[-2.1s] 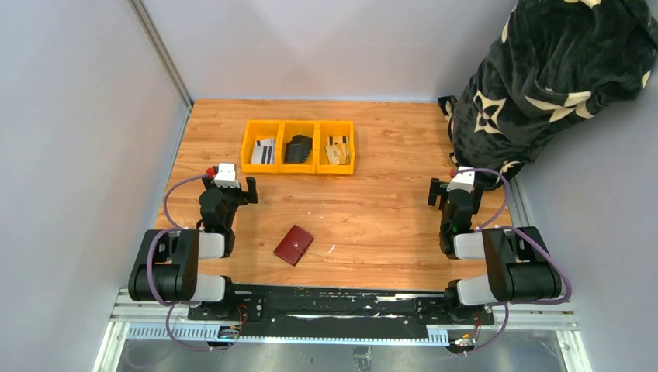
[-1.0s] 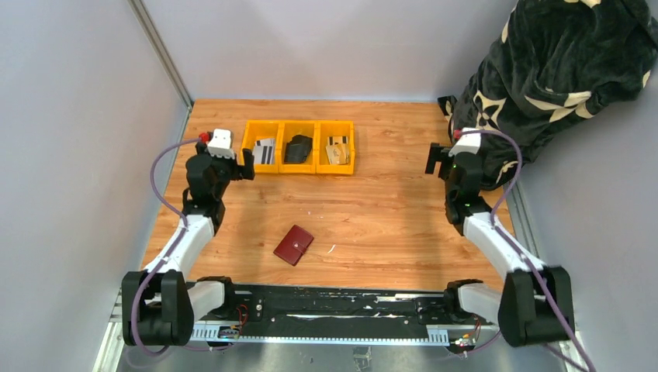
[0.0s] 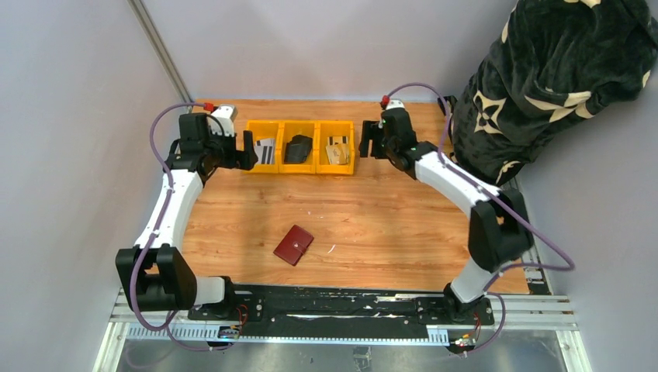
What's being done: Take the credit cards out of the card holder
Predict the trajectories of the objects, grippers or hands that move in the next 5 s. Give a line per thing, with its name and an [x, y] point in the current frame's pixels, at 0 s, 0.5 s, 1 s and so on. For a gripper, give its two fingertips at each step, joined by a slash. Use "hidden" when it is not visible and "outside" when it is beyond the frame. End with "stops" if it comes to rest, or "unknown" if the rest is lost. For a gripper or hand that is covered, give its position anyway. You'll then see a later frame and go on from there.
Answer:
yellow three-compartment tray: [298, 147] [301, 150] [306, 154] [328, 181] [346, 182] stops
robot's left gripper: [229, 153]/[257, 157] [235, 163]/[261, 170] [233, 169]/[258, 178] [232, 172]/[256, 186] [242, 179]/[265, 195] [245, 183]/[267, 200] [233, 174]/[259, 188] stops
robot's right gripper: [360, 147]/[381, 147] [344, 148]/[359, 147] [358, 158]/[363, 158] [385, 184]/[389, 184] [404, 186]/[408, 186] [382, 172]/[408, 171] [294, 239]/[314, 221] [281, 249]/[299, 228] [294, 251]/[312, 229] [298, 251]/[318, 232] [290, 250]/[314, 234]

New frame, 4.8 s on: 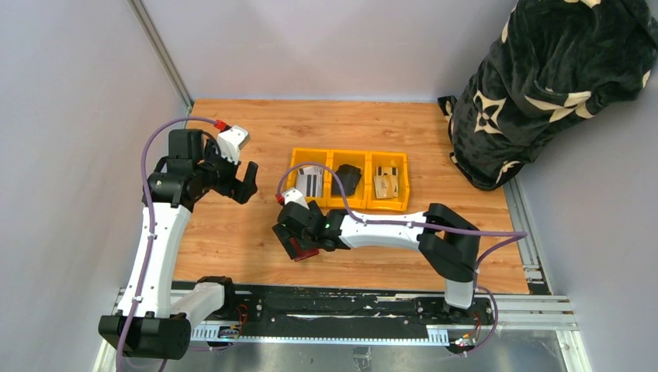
red card holder: [301, 243] [301, 244] [295, 224] [290, 201] [284, 192] [280, 192] [277, 194] [274, 195] [272, 194] stops
robot's left gripper: [230, 172]/[256, 188] [231, 171]/[257, 187] [239, 174]/[264, 187] [257, 180]/[277, 188] [264, 186]/[280, 191] [273, 191]/[276, 192] [271, 190]/[274, 191] [269, 191]/[272, 193] [269, 191]/[272, 192] [266, 187]/[269, 188] [266, 185]/[270, 186]
robot's right gripper: [289, 247]/[313, 231] [292, 252]/[316, 237] [296, 241]/[316, 229] [280, 211]/[301, 197] [273, 206]/[295, 191] [266, 207]/[289, 188] [289, 187]/[311, 174] [276, 193]/[294, 181] [274, 194]/[290, 184] [278, 185]/[278, 184] [286, 179]/[286, 179]

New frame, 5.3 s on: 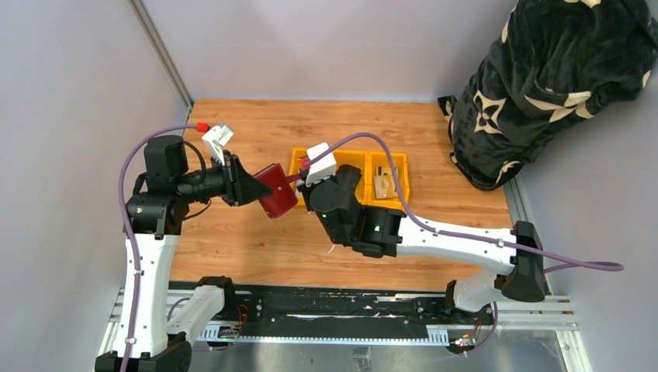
red card holder: [275, 190] [278, 194] [278, 198] [282, 204] [286, 209] [306, 211] [289, 218] [281, 215] [268, 219] [271, 217] [277, 216]
robot's left gripper: [268, 187]/[271, 189] [270, 191]/[273, 193] [271, 194]/[274, 196] [271, 195]/[274, 197] [271, 199]/[274, 203] [266, 197]/[278, 216] [263, 203]/[277, 229] [260, 206]/[275, 237] [264, 208]/[264, 209] [268, 206]/[268, 206] [271, 210]/[271, 210]
robot's right gripper: [305, 173]/[308, 172] [303, 196]/[322, 180] [294, 200]/[303, 192] [297, 195]/[303, 189] [302, 185]/[302, 185] [299, 191]/[299, 190] [284, 197]/[284, 197] [257, 193]/[257, 192] [258, 197]/[259, 197] [294, 229]/[311, 203] [309, 242]/[316, 219]

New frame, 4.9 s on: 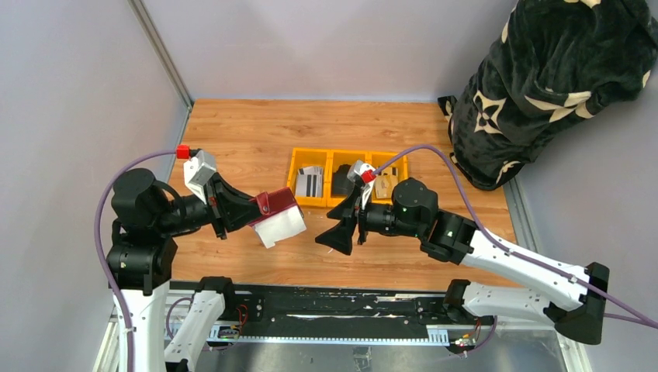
red card holder: [277, 215] [277, 220] [276, 222] [277, 224] [280, 222] [280, 220] [280, 215] [281, 200] [282, 193] stops
robot's left gripper: [271, 207]/[271, 207] [270, 212]/[270, 212] [270, 214]/[270, 214] [271, 219]/[271, 219] [265, 195]/[273, 220] [263, 205]/[272, 237] [264, 210]/[264, 210] [265, 193]/[265, 193] [266, 188]/[266, 188] [267, 193]/[267, 193] [266, 194]/[266, 194]
robot's right gripper: [315, 239]/[325, 216] [300, 239]/[308, 218] [292, 227]/[299, 204] [280, 223]/[283, 200] [280, 217]/[280, 217] [285, 215]/[285, 215] [281, 213]/[281, 211] [298, 238]/[297, 224] [305, 227]/[306, 219] [303, 214]/[305, 205] [296, 210]/[300, 200]

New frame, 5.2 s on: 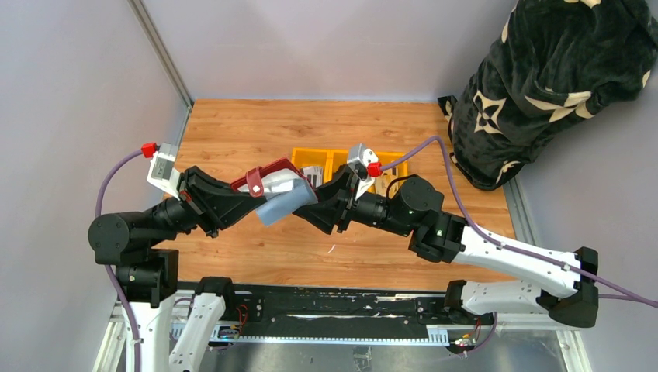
red card holder: [279, 190] [279, 201] [283, 208] [289, 208] [287, 208] [283, 218] [285, 233] [282, 226] [279, 215] [275, 206] [274, 208]
gold credit card: hidden [291, 224] [294, 228] [298, 228] [294, 228] [288, 236] [289, 251] [284, 243] [276, 230] [269, 220] [267, 219]
robot's left gripper: [266, 196]/[266, 196] [270, 205]/[270, 205] [270, 204]/[270, 211] [265, 193]/[270, 220] [266, 199]/[267, 202] [269, 208]/[269, 208] [272, 224]/[272, 227] [269, 211]/[275, 240] [271, 221]/[273, 234] [271, 218]/[273, 222] [271, 218]/[272, 223]
robot's right gripper: [292, 210]/[297, 197] [288, 204]/[296, 181] [286, 198]/[286, 197] [297, 191]/[297, 191] [283, 201]/[283, 201] [275, 228]/[277, 204] [272, 229]/[272, 229] [276, 219]/[276, 218] [276, 197]/[276, 197] [277, 200]/[282, 184] [272, 219]/[273, 198]

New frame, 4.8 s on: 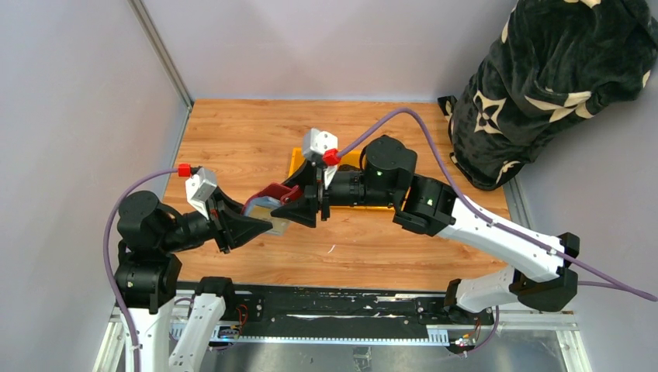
red card holder: [272, 208] [276, 209] [280, 213] [281, 207] [280, 200] [284, 198] [281, 192] [284, 202] [287, 212] [293, 220] [295, 226]
gold credit card: [266, 219] [267, 220] [268, 221] [268, 215] [268, 206] [269, 204] [268, 195] [272, 203] [276, 213] [278, 222] [282, 225]
robot's left gripper: [271, 218]/[272, 223] [269, 218]/[271, 223] [266, 211]/[274, 234] [267, 224]/[271, 240] [263, 207]/[267, 216] [267, 201]/[268, 207] [265, 190]/[267, 194] [269, 201]/[271, 206] [271, 210]/[273, 214] [276, 214]/[279, 226] [283, 223]/[282, 233]
robot's right gripper: [270, 213]/[273, 192] [274, 202]/[274, 201] [288, 208]/[288, 207] [291, 197]/[292, 197] [293, 195]/[293, 194] [296, 194]/[296, 193] [308, 186]/[318, 169] [285, 198]/[300, 171] [293, 215]/[298, 201] [294, 220]/[294, 220] [298, 228]/[298, 227]

